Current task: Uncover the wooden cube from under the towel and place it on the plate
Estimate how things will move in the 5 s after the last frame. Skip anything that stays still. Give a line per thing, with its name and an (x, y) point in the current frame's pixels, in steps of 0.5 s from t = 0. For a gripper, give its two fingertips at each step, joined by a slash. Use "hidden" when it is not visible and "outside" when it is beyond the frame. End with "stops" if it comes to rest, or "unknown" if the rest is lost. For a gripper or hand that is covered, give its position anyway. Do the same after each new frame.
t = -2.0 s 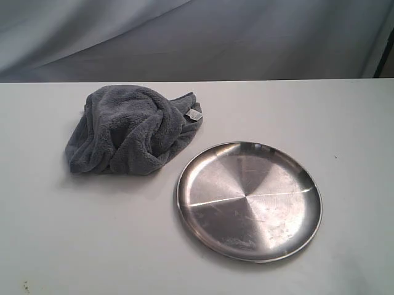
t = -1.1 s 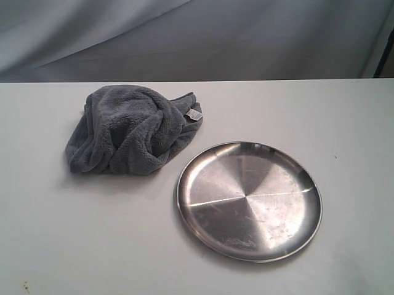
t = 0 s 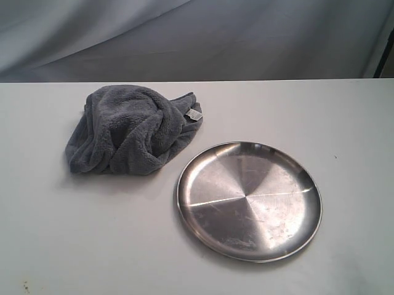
robot's right gripper: outside outside outside outside outside outside outside (288, 115)/(288, 115) (128, 84)/(128, 84) (135, 106)/(135, 106) (137, 110)/(137, 110)

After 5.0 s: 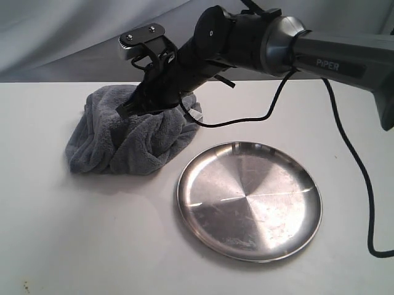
robot's right gripper: (137, 110)/(137, 110) (115, 140)/(115, 140) (94, 66)/(94, 66) (127, 82)/(127, 82) (117, 145)/(117, 145) (53, 97)/(53, 97) (92, 137)/(92, 137) (107, 122)/(108, 121) (87, 139)/(127, 105) (112, 150)/(151, 121) (121, 152)/(149, 130)

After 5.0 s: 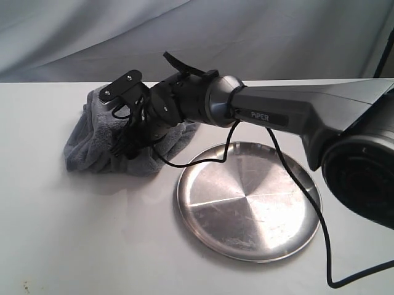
grey towel: (130, 130) (129, 131) (134, 135) (139, 137) (140, 131) (140, 121) (139, 116) (137, 112) (134, 102) (131, 91) (159, 71)
robot's right gripper: (122, 151)/(148, 131) (138, 151)/(145, 145) (146, 142)/(152, 136) (147, 113)/(153, 108) (139, 98)/(146, 93) (130, 77)/(137, 71) (118, 58)/(126, 52) (123, 62)/(130, 57) (125, 30)/(133, 24) (122, 10)/(130, 4) outside

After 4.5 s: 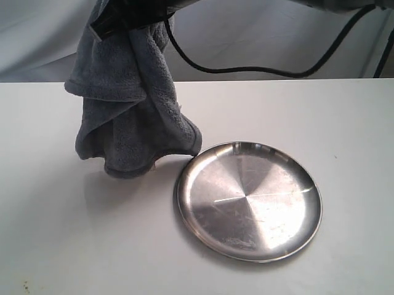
grey towel: (131, 91) (159, 71) (186, 52) (223, 43) (251, 53) (263, 73) (331, 79) (320, 102) (315, 106) (309, 123) (307, 125)
robot's right gripper: (122, 10)/(130, 4) outside outside outside outside outside outside (341, 36)/(349, 32) (341, 42)/(349, 39) (319, 114)/(326, 113) (302, 128)/(329, 124)

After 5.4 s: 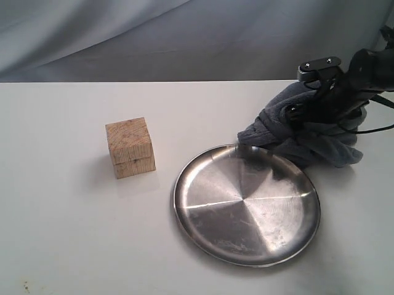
robot's right gripper: (287, 129)/(329, 119) (291, 112)/(337, 102) (298, 100)/(345, 88) (332, 47)/(349, 43) (381, 7)/(381, 7) outside outside outside outside outside outside

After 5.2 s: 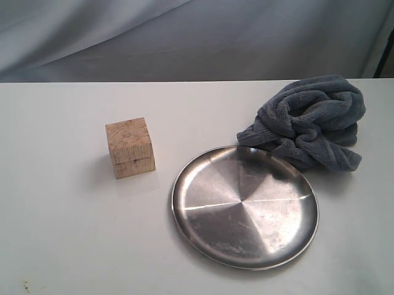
robot's right gripper: outside outside outside outside (345, 125)/(345, 125) (185, 91)/(185, 91) (113, 124)/(158, 92) (79, 117)/(131, 104) (92, 124)/(136, 111) (112, 132)/(150, 116) (109, 135)/(151, 116)

